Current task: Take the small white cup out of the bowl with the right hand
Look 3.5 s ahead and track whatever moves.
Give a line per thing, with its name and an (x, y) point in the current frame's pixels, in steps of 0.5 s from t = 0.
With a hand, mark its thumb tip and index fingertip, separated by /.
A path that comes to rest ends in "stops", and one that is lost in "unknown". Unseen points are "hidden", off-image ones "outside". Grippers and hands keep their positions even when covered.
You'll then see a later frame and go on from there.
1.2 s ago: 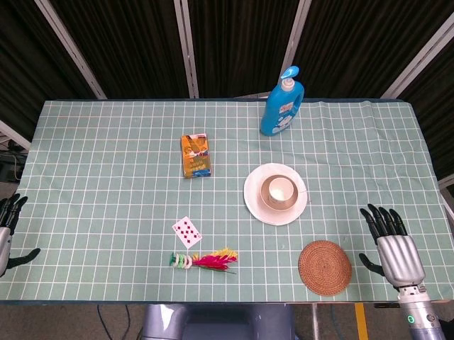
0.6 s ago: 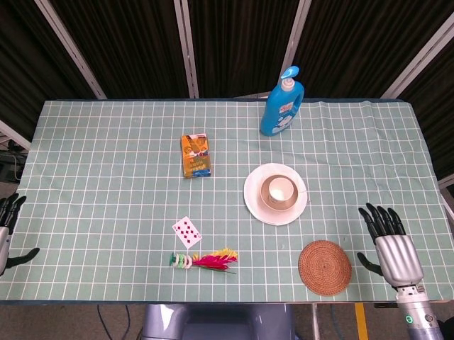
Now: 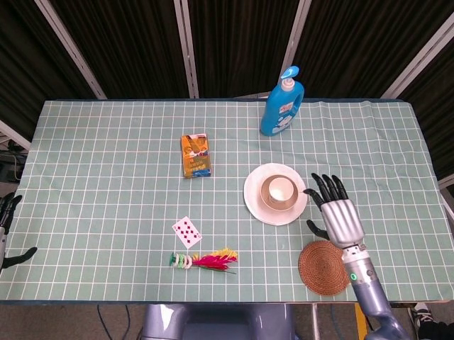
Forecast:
small white cup: (281, 191) (281, 191) (281, 191) (280, 191) (302, 186) (341, 186) (349, 198) (349, 201)
right robot hand: (309, 221)/(304, 191) (283, 207)/(281, 189) (282, 205)/(282, 195) (283, 202)/(282, 197) (306, 196)/(306, 192) (345, 197)/(345, 192) (352, 209)/(353, 205) (350, 215)/(353, 211)

